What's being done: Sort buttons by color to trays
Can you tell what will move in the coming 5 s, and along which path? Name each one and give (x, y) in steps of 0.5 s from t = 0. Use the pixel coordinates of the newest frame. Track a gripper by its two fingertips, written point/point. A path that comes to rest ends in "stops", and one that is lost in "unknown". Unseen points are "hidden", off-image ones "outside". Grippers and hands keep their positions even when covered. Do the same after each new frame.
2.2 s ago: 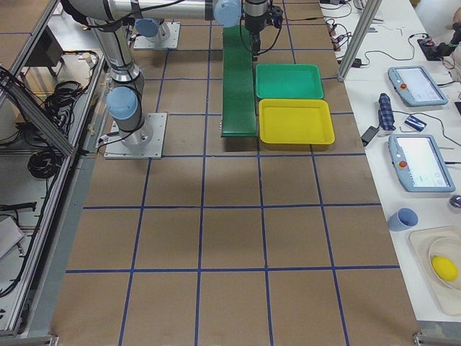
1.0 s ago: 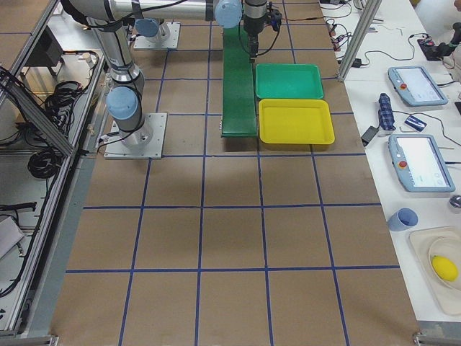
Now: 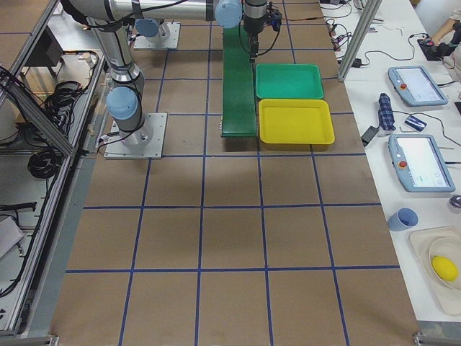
robot's left gripper: outside outside outside outside outside outside/(259, 2) outside/(259, 6) outside/(257, 5) outside/(259, 6) stops

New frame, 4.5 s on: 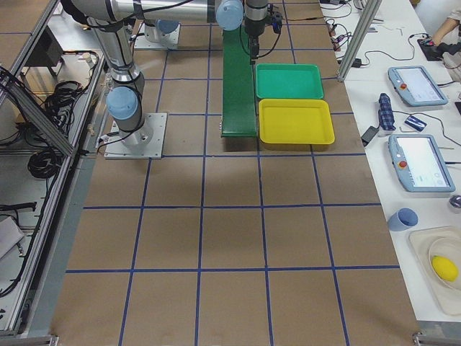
robot's left gripper: (254, 0)/(258, 7) (254, 2)/(258, 9) (253, 3)/(257, 10) outside/(259, 6) outside (250, 7)/(251, 14) (243, 17)/(243, 25) (239, 22)/(239, 29) (236, 23)/(236, 30) (237, 15)/(237, 22) outside/(243, 1)
robot's right gripper: (250, 49)/(252, 64) (250, 49)/(252, 64) (250, 49)/(252, 64) (250, 50)/(252, 64) (250, 50)/(252, 64) (255, 48)/(258, 63) (257, 50)/(260, 64) (258, 52)/(260, 65) (263, 53)/(266, 65) stops

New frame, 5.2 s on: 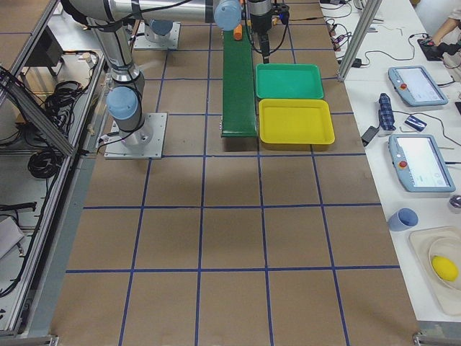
plain orange cylinder: (238, 32) (238, 33) (238, 35) (238, 37) (238, 39) (238, 41) (238, 43) (238, 45) (238, 47) (238, 49) (238, 50)
robot's left gripper: outside outside outside outside/(239, 2) outside/(239, 3) outside/(238, 4) outside/(237, 4) outside/(237, 5) (239, 1)/(237, 7) (238, 1)/(236, 7) outside

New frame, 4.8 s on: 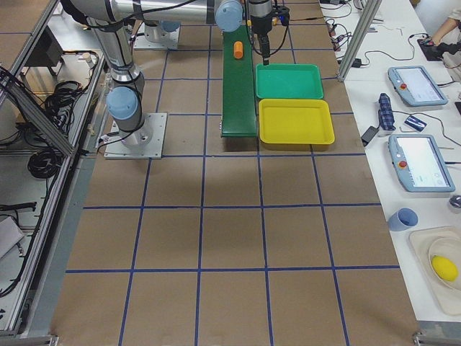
plain orange cylinder: (238, 50) (238, 52) (238, 54) (238, 56) (238, 58) (238, 61) (238, 63) (238, 65) (238, 67) (238, 69) (238, 71)
robot's left gripper: outside/(237, 3) outside outside/(245, 2) (236, 11)/(238, 19) (235, 21)/(237, 27) (236, 23)/(236, 29) (235, 22)/(235, 29) (238, 10)/(239, 17) outside outside outside/(239, 4)

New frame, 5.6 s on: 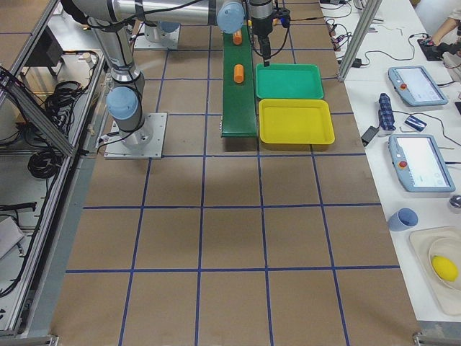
plain orange cylinder: (238, 74) (238, 76) (238, 78) (238, 80) (238, 82) (239, 84) (239, 87) (239, 89) (239, 92) (239, 94) (239, 96)
orange cylinder with white print: (237, 36) (237, 38) (237, 40) (237, 42) (237, 44) (237, 45) (237, 47) (237, 49) (237, 51) (237, 53) (237, 55)
robot's left gripper: (239, 4)/(239, 9) (237, 10)/(237, 13) (238, 9)/(239, 11) outside/(245, 0) (244, 2)/(245, 4) (240, 20)/(240, 22) (238, 23)/(238, 26) (237, 25)/(237, 29) (238, 14)/(239, 23) outside/(241, 4) (238, 1)/(240, 8)

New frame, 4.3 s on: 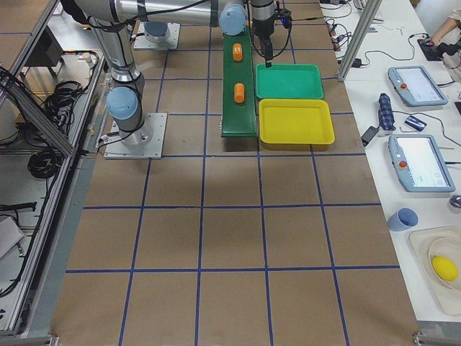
plain orange cylinder: (239, 93) (239, 95) (239, 97) (239, 99) (239, 102) (239, 105) (239, 107) (240, 110) (240, 112) (240, 115) (240, 118)
orange cylinder with white print: (237, 52) (237, 54) (238, 56) (238, 57) (238, 59) (238, 62) (238, 64) (238, 66) (238, 68) (238, 70) (238, 72)
green push button: hidden hidden hidden (238, 36) (238, 38) (238, 39) (238, 41) (238, 43) (238, 45) (238, 47) (238, 49)
robot's left gripper: (240, 3)/(241, 11) outside/(241, 4) (237, 6)/(238, 13) (236, 11)/(238, 18) (237, 15)/(238, 18) (243, 7)/(243, 9) (240, 11)/(240, 13) (237, 18)/(237, 20) (238, 22)/(238, 24) (235, 25)/(235, 27) (236, 16)/(236, 21)

